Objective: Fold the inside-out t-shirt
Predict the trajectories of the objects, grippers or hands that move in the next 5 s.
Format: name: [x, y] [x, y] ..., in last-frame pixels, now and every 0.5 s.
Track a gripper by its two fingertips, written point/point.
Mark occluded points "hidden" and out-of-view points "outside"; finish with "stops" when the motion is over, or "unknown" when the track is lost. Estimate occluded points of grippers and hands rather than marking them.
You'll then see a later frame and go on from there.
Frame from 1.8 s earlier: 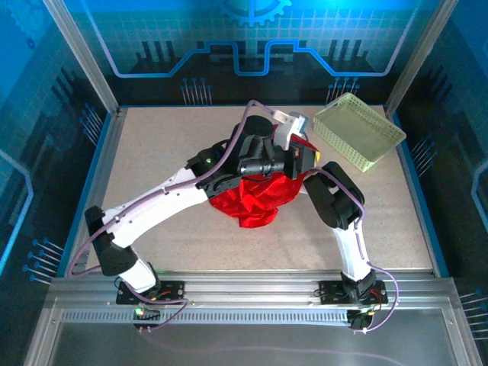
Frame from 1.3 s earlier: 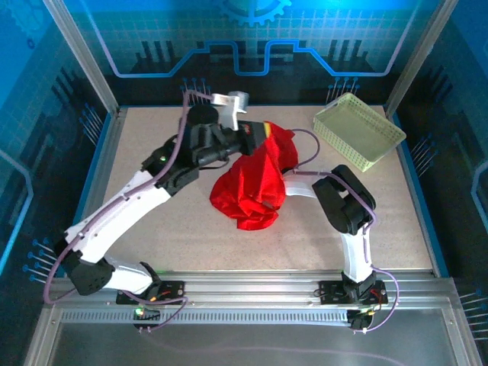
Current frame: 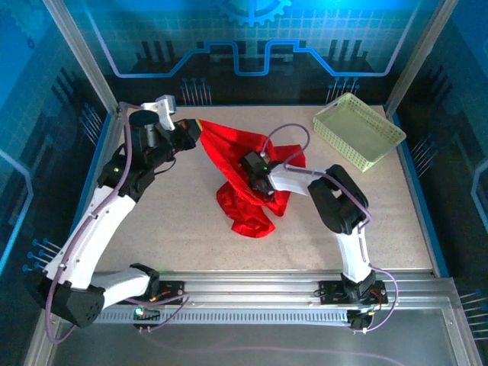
red t-shirt: [252, 172] [242, 187] [239, 191] [240, 195] [241, 198] [242, 202] [245, 205] [250, 214] [251, 217] [249, 215] [241, 209]
robot's left gripper: [198, 123]/[198, 123] [193, 141]/[194, 141] [199, 163]/[199, 162] [193, 165]/[207, 162] [225, 170]/[240, 174] [241, 177]/[244, 178] [221, 167]/[224, 166] [208, 177]/[224, 174] [237, 185]/[248, 185] [242, 183]/[242, 183] [222, 149]/[223, 149]
robot's right gripper: [266, 181]/[268, 181] [262, 173]/[263, 173] [247, 177]/[248, 177] [246, 185]/[247, 185] [248, 183]/[249, 183] [249, 186]/[249, 185] [254, 188]/[255, 187] [260, 180]/[261, 179] [259, 181]/[260, 181] [264, 179]/[265, 179] [264, 181]/[277, 175]

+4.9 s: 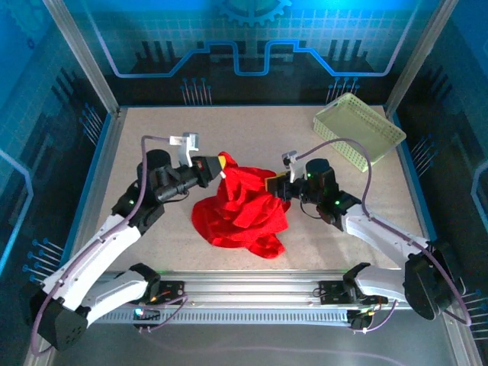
red t-shirt: [242, 210] [233, 208] [223, 207] [213, 205] [225, 168] [239, 166] [232, 198] [233, 198] [233, 198] [236, 198] [238, 198]
robot's left gripper: [223, 158]/[224, 158] [225, 141]/[225, 141] [222, 138]/[223, 138] [217, 138]/[218, 138] [190, 79]/[191, 79] [186, 101]/[187, 101] [187, 162]/[187, 162] [181, 174]/[183, 173] [186, 188]/[201, 183] [199, 207]/[213, 199] [208, 205]/[213, 202]
robot's right gripper: [266, 180]/[271, 178] [244, 194]/[260, 180] [219, 187]/[237, 177] [229, 177]/[230, 176] [237, 113]/[237, 112] [244, 133]/[245, 133] [246, 187]/[261, 179] [241, 200]/[254, 194] [243, 188]/[243, 187] stops

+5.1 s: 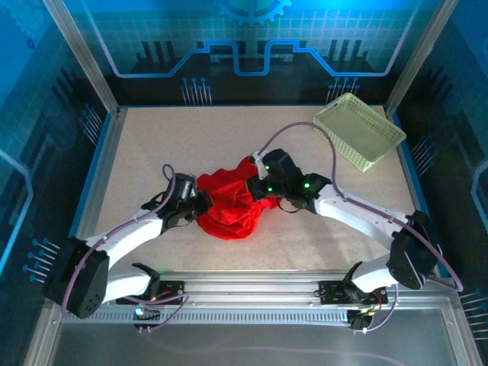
robot's left gripper: [210, 202]/[210, 202] [186, 175]/[186, 175] [195, 192]/[195, 191] [196, 190]/[196, 190] [196, 189]/[196, 189] [194, 189]/[194, 189] [173, 176]/[173, 176] [189, 190]/[190, 190] [190, 189]/[190, 189] [190, 188]/[190, 188] [187, 182]/[187, 182]
robot's right gripper: [249, 182]/[250, 182] [284, 162]/[284, 162] [274, 185]/[290, 183] [248, 205]/[260, 196] [255, 200]/[263, 194] [261, 199]/[264, 197] [263, 182]/[264, 182] [267, 209]/[275, 204] [248, 213]/[255, 204] [255, 206]/[259, 200] [253, 193]/[254, 192]

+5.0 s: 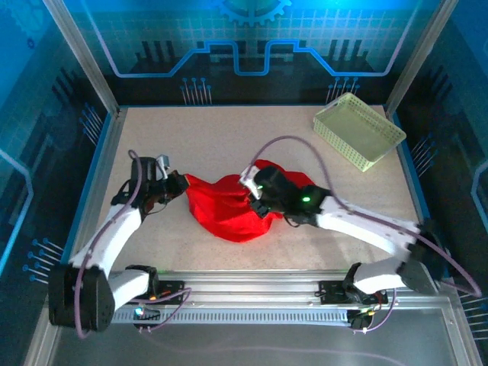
robot's left gripper: [187, 182]/[187, 182] [189, 181]/[189, 181] [179, 181]/[194, 176] [223, 213]/[235, 208] [229, 214]/[238, 209] [232, 215]/[232, 215] [230, 223]/[230, 223] [233, 226]/[233, 226] [232, 227]/[232, 227] [232, 227]/[232, 227] [226, 224]/[227, 224]
robot's right gripper: [253, 193]/[253, 193] [260, 200]/[261, 199] [256, 204]/[257, 204] [253, 207]/[253, 207] [252, 209]/[252, 209] [257, 206]/[257, 206] [259, 210]/[270, 205] [240, 218]/[247, 210] [245, 221]/[254, 210] [250, 210]/[252, 207] [247, 204]/[247, 204]

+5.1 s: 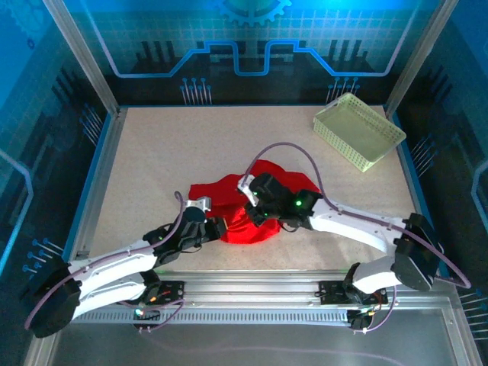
robot's left gripper: [225, 223]/[225, 223] [212, 213]/[222, 212] [227, 216]/[238, 220] [239, 211]/[240, 211] [240, 214]/[241, 214] [233, 210]/[233, 210] [233, 211]/[233, 211] [233, 211]/[233, 211] [224, 208]/[224, 208] [226, 214]/[226, 214] [228, 214]/[228, 214]
robot's right gripper: [248, 205]/[249, 205] [253, 201]/[253, 201] [251, 201]/[251, 201] [250, 201]/[250, 200] [250, 191]/[260, 186] [246, 215]/[256, 208] [242, 218]/[252, 214] [245, 215]/[248, 213] [255, 214]/[255, 214] [264, 216]/[273, 214] [251, 220]/[262, 212]

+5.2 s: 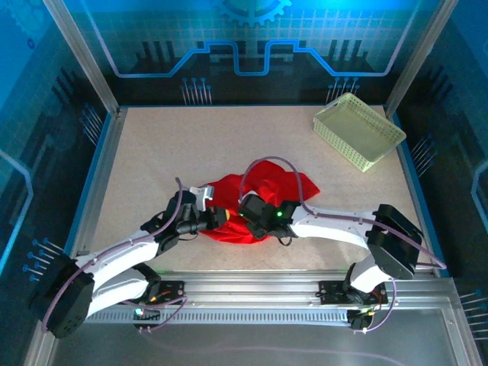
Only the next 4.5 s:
robot's left gripper: [228, 214]/[228, 214] [231, 213]/[231, 213] [244, 209]/[244, 209] [237, 212]/[238, 212] [216, 209]/[227, 208] [231, 207]/[241, 211] [244, 207]/[249, 209] [249, 200]/[249, 200] [253, 195]/[254, 195] [259, 200]/[262, 202]
robot's right gripper: [255, 224]/[266, 215] [259, 215]/[259, 215] [267, 208]/[267, 208] [263, 207]/[263, 207] [264, 207]/[264, 206] [255, 206]/[256, 206] [254, 208]/[255, 208] [257, 206]/[262, 203] [259, 213]/[271, 201] [257, 210]/[262, 207]

